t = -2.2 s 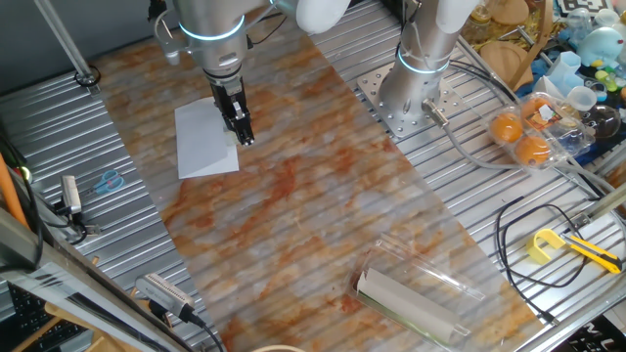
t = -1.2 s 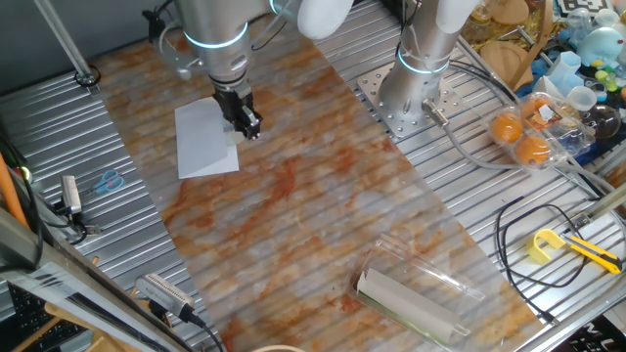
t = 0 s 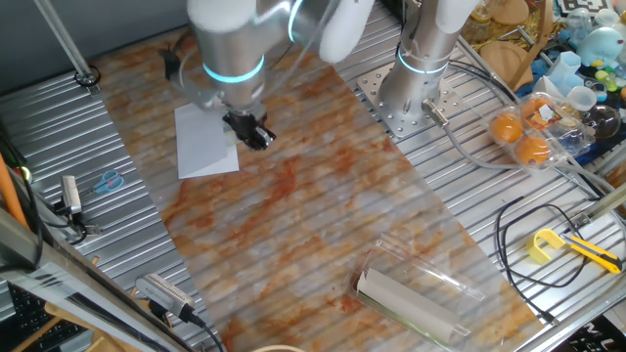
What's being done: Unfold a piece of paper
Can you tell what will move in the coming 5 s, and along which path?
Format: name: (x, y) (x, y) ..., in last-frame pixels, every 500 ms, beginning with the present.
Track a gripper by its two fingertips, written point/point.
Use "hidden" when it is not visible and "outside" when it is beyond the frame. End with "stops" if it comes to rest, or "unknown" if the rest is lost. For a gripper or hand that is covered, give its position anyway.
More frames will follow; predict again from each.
gripper: (253, 148)/(253, 148) (251, 152)/(251, 152) (249, 154)/(249, 154) (248, 158)/(248, 158) (248, 160)/(248, 160) (245, 159)/(245, 159) (236, 160)/(236, 160) (230, 154)/(230, 154) (219, 148)/(219, 148) (205, 142)/(205, 142) (193, 140)/(193, 140)

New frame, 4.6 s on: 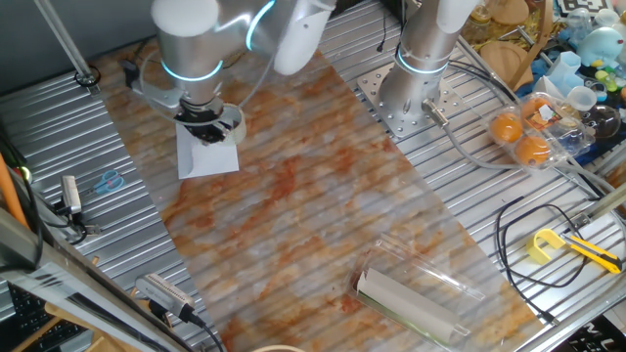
white sheet of paper: (205, 137) (203, 137) (199, 138) (199, 138) (200, 138) (200, 138) (197, 138) (189, 138) (181, 139) (177, 140) (177, 141)
gripper: (202, 142)/(202, 142) (191, 138)/(191, 138) (182, 134)/(182, 134) (182, 134)/(182, 134) (182, 134)/(182, 134) (182, 134)/(182, 134) (173, 131)/(173, 131) (164, 135)/(164, 135) (159, 142)/(159, 142) (159, 146)/(159, 146) (159, 148)/(159, 148)

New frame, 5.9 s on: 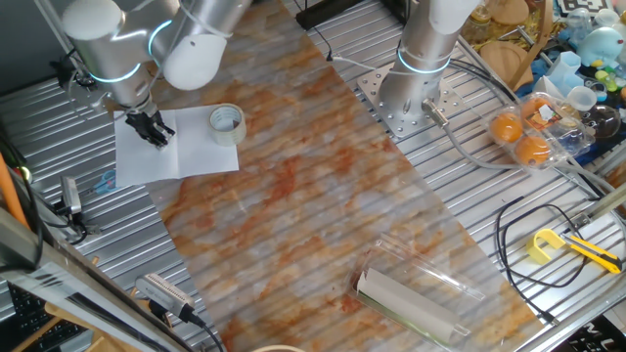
gripper: (162, 148)/(162, 148) (162, 147)/(162, 147) (163, 145)/(163, 145) (168, 149)/(168, 149) (172, 154)/(172, 154) (172, 157)/(172, 157) (175, 155)/(175, 155) (176, 160)/(176, 160) (175, 159)/(175, 159) (176, 163)/(176, 163) (174, 167)/(174, 167)

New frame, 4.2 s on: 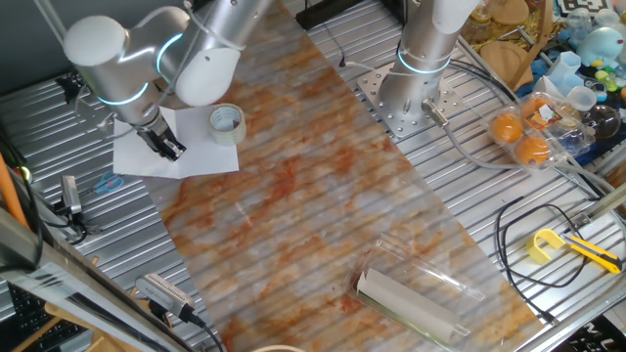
gripper: (174, 159)/(174, 159) (176, 164)/(176, 164) (174, 168)/(174, 168) (175, 169)/(175, 169) (176, 171)/(176, 171) (174, 170)/(174, 170) (167, 160)/(167, 160) (159, 151)/(159, 151) (154, 143)/(154, 143) stops

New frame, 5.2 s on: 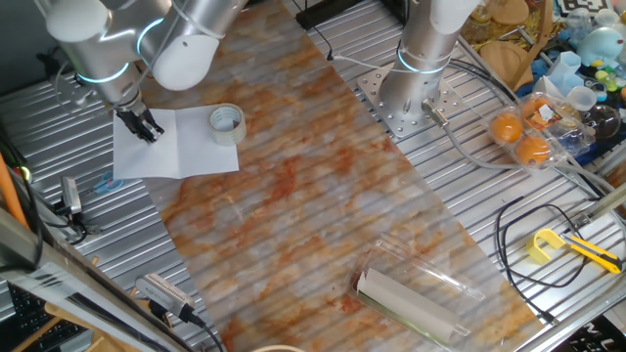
gripper: (152, 142)/(152, 142) (144, 136)/(144, 136) (144, 130)/(144, 130) (140, 129)/(140, 129) (136, 125)/(136, 125) (135, 123)/(135, 123) (135, 122)/(135, 122) (135, 120)/(135, 120) (133, 122)/(133, 122) (129, 123)/(129, 123) (123, 125)/(123, 125)

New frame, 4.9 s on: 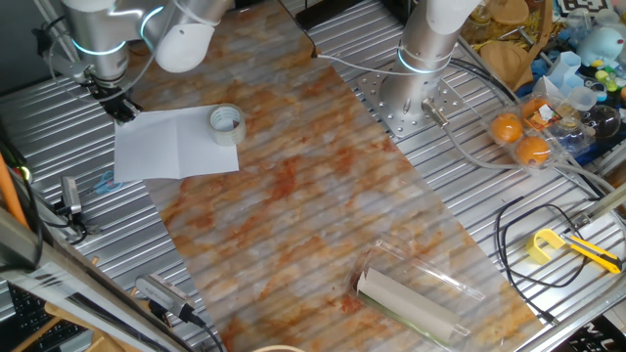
gripper: (123, 125)/(123, 125) (126, 124)/(126, 124) (129, 126)/(129, 126) (129, 126)/(129, 126) (126, 127)/(126, 127) (123, 129)/(123, 129) (122, 136)/(122, 136) (128, 142)/(128, 142) (135, 152)/(135, 152) (139, 161)/(139, 161) (141, 167)/(141, 167)

